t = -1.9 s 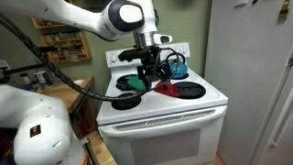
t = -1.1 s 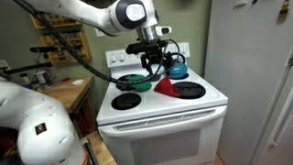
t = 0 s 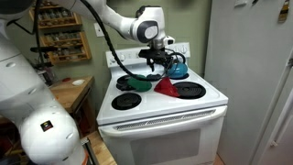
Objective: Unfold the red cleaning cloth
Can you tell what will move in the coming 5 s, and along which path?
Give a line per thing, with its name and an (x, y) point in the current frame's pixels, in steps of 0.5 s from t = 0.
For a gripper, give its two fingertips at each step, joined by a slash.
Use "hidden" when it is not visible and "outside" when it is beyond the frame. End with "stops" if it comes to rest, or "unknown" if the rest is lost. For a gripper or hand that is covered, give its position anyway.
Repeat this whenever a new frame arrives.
gripper: (166, 74)/(153, 72) (174, 76)/(162, 73) (175, 80)/(166, 76) (174, 78)/(168, 74) (172, 80)/(167, 76) (169, 80)/(169, 79) (169, 79)/(169, 79) (164, 73)/(163, 72) (159, 71)/(159, 71) (158, 72)/(158, 72) (155, 75)/(155, 75)

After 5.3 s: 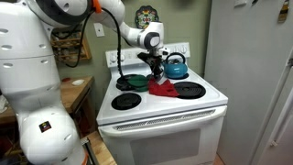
gripper: (156, 79)/(156, 79) (153, 82)/(153, 82) (147, 84)/(147, 84) (148, 85)/(146, 83) (165, 78)/(157, 74) (169, 86)/(161, 79) (168, 94)/(159, 86) (169, 98)/(159, 89) (170, 97)/(161, 89) (171, 98)/(162, 89) (170, 98)/(164, 92)

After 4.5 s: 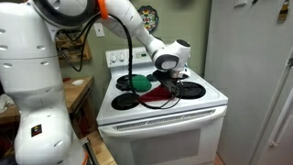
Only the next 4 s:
gripper: (171, 98)/(162, 89) (170, 98)/(164, 92) (167, 96)/(167, 95) (163, 86)/(163, 85) (148, 75)/(148, 75) (146, 76)/(142, 70) (155, 81)/(148, 72) (159, 75)/(149, 69) (159, 65)/(148, 63)

